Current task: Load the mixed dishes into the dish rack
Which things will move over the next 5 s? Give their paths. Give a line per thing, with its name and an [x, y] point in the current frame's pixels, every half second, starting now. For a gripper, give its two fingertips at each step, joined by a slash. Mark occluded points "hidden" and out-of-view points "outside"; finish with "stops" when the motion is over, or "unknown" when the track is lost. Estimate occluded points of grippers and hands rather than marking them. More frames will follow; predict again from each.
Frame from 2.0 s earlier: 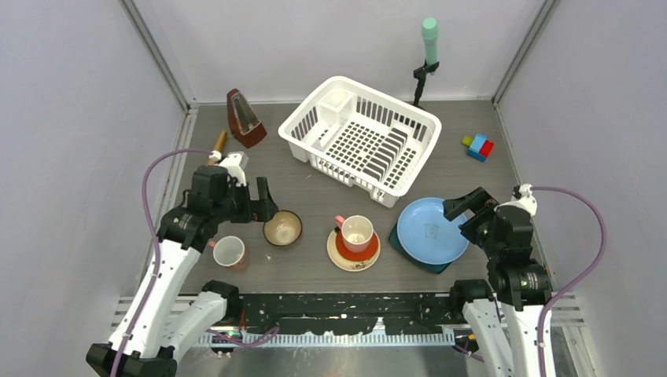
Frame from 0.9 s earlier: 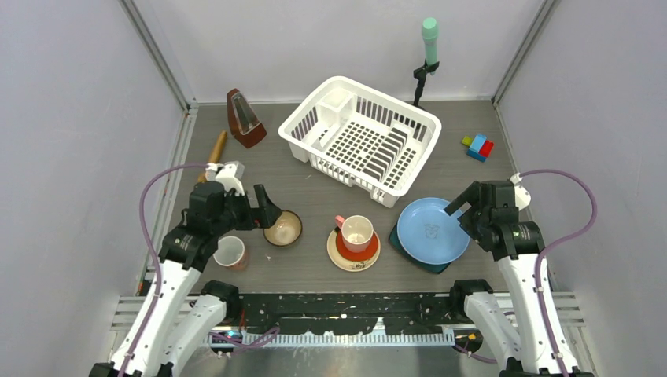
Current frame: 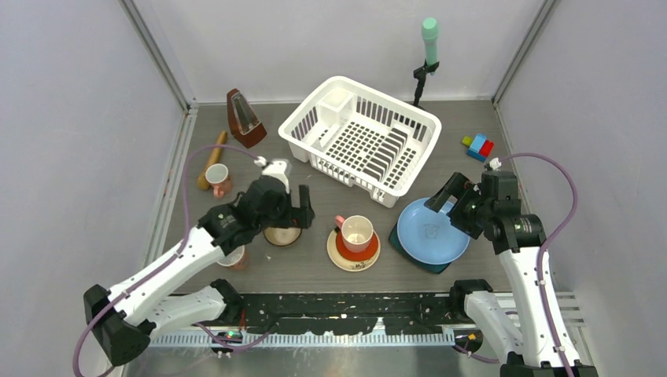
small salmon mug: [219, 179] [219, 179] [219, 179] [218, 180] [216, 182] [236, 178] [288, 178] [338, 178] [361, 176] [370, 173] [371, 172]
robot's left gripper: [281, 211]/[313, 213] [209, 182]/[238, 169] [217, 168]/[242, 164] [214, 171]/[237, 166] [225, 179]/[227, 179] [232, 156]/[234, 154] [300, 162]/[302, 161] [336, 173]/[337, 172] [371, 168]/[371, 167] [375, 162]/[375, 160] [377, 160]/[376, 158]
robot's right gripper: [427, 204]/[452, 221] [424, 202]/[449, 219] [423, 198]/[447, 215] [423, 196]/[447, 213] [423, 196]/[447, 213] [419, 194]/[442, 210] [410, 188]/[429, 202] [404, 174]/[417, 187] [381, 164]/[388, 174] [377, 173]/[387, 179] [372, 168]/[377, 174]

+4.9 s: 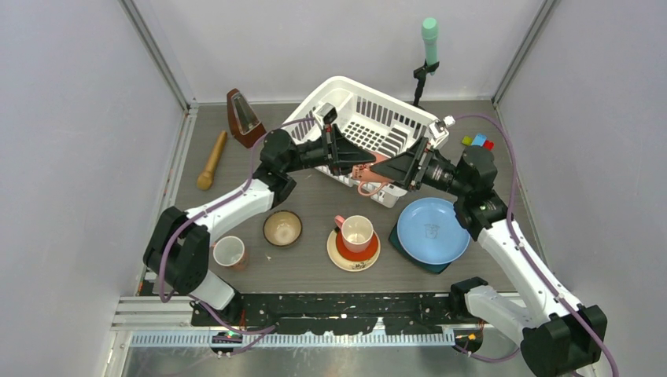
small salmon mug: [371, 172] [374, 176] [381, 181] [391, 181] [401, 177] [404, 174] [402, 168] [396, 165] [394, 165] [389, 161] hidden
robot's left gripper: [376, 160]/[376, 158] [374, 164]/[374, 158] [345, 168]/[349, 157] [308, 176]/[325, 165] [290, 177]/[313, 172] [330, 163]/[354, 187] [369, 176]/[380, 201] [375, 171]/[383, 190] [380, 170]/[381, 174] [367, 160]/[370, 163] [335, 124]/[339, 125]
robot's right gripper: [372, 168]/[377, 174] [373, 171]/[377, 177] [378, 179]/[387, 187] [385, 178]/[397, 188] [400, 173]/[415, 187] [405, 163]/[418, 183] [392, 159]/[401, 181] [387, 158]/[395, 181] [388, 158]/[397, 180] [398, 139]/[406, 169] [429, 131]/[437, 163]

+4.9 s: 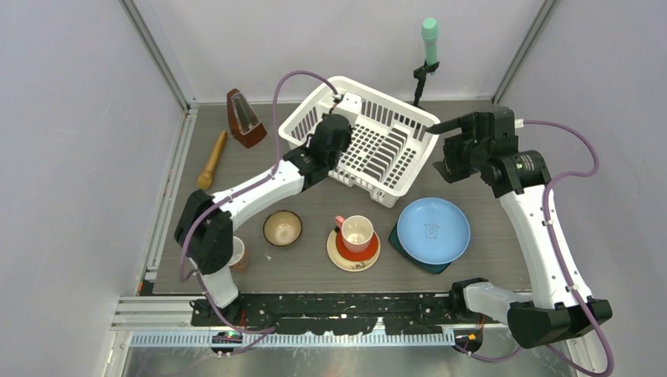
robot's left gripper: [337, 127]/[340, 128] [329, 127]/[333, 128] [322, 121]/[326, 121] [321, 121]/[325, 122] [316, 121]/[328, 123] [310, 104]/[340, 109] [293, 142]/[325, 144] [284, 196]/[312, 195] [323, 232]/[354, 238] [328, 238]/[358, 247] [332, 232]/[362, 238]
robot's right gripper: [428, 130]/[435, 162] [431, 133]/[441, 165] [431, 136]/[442, 166] [429, 136]/[441, 167] [429, 137]/[440, 168] [424, 141]/[442, 168] [415, 178]/[440, 194] [409, 194]/[433, 207] stops

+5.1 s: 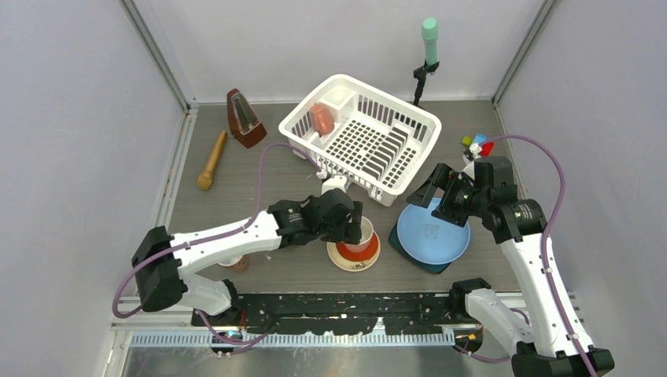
tall pink mug with white interior: [356, 233] [354, 239] [354, 229] [356, 224] [359, 219] [361, 212] [367, 198] [373, 184] [378, 172] [379, 165] [386, 148]
robot's left gripper: [332, 230]/[360, 234] [340, 236]/[342, 236] [341, 224]/[342, 224] [355, 234]/[356, 234] [356, 224]/[357, 226] [358, 202]/[358, 204] [374, 184]/[374, 185] [382, 180]/[381, 181] [383, 175]/[382, 176] [379, 168]/[376, 176] [341, 162]/[350, 180]
robot's right gripper: [409, 199]/[432, 212] [408, 199]/[432, 212] [407, 198]/[430, 209] [405, 190]/[426, 199] [401, 178]/[420, 191] [396, 171]/[411, 194] [386, 170]/[396, 195] [385, 187]/[392, 202] [383, 191]/[383, 194] [381, 186]/[383, 189] [393, 160]/[396, 162]

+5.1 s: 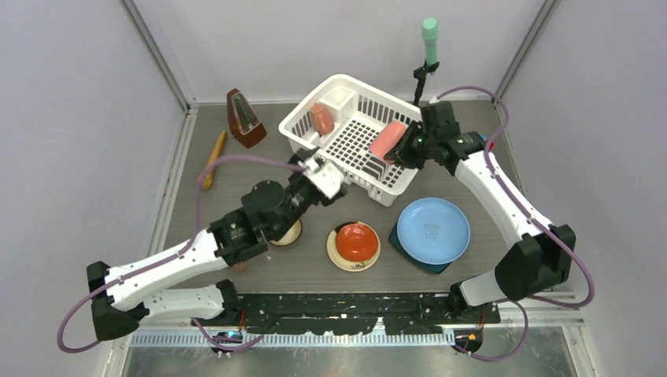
tall pink mug with white interior: [389, 142] [379, 125] [372, 143] [360, 160] [358, 154] [364, 133] [361, 128] [357, 126] stops
white dish rack: [361, 137] [361, 137] [361, 137] [357, 143] [354, 147] stops
robot's left gripper: [320, 148]/[342, 169] [290, 153]/[320, 151] [290, 168]/[314, 151] [291, 176]/[312, 158] [288, 178]/[310, 160] [279, 180]/[303, 164] [276, 187]/[300, 171] [275, 191]/[299, 176] [269, 188]/[295, 175] [261, 192]/[290, 180] [255, 219]/[278, 211]
robot's right gripper: [387, 158]/[390, 160] [380, 139]/[384, 140] [374, 151]/[378, 152] [369, 177]/[373, 177] [355, 186]/[359, 185] [365, 152]/[369, 152] [365, 146]/[369, 146] [362, 142]/[365, 142] [355, 144]/[370, 142] [349, 142]/[373, 139] [355, 128]/[381, 127]

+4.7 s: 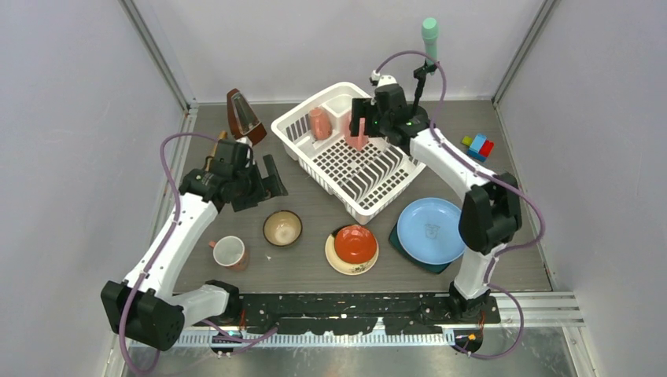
brown bowl: [282, 228] [282, 228] [282, 228] [284, 224] [287, 201] [303, 182] [327, 170] [340, 166] [342, 164] stops
robot's left gripper: [257, 203]/[286, 192] [255, 226]/[277, 218] [256, 237]/[277, 230] [269, 232]/[270, 231] [269, 208]/[270, 207] [287, 187]/[289, 186] [318, 173]/[319, 172] [334, 172]/[335, 171] stops
robot's right gripper: [350, 128]/[375, 126] [363, 138]/[388, 138] [369, 162]/[393, 162] [372, 172]/[395, 172] [370, 180]/[392, 180] [363, 177]/[386, 180] [358, 177]/[374, 178] [350, 165]/[360, 169] [349, 163]/[357, 169] stops

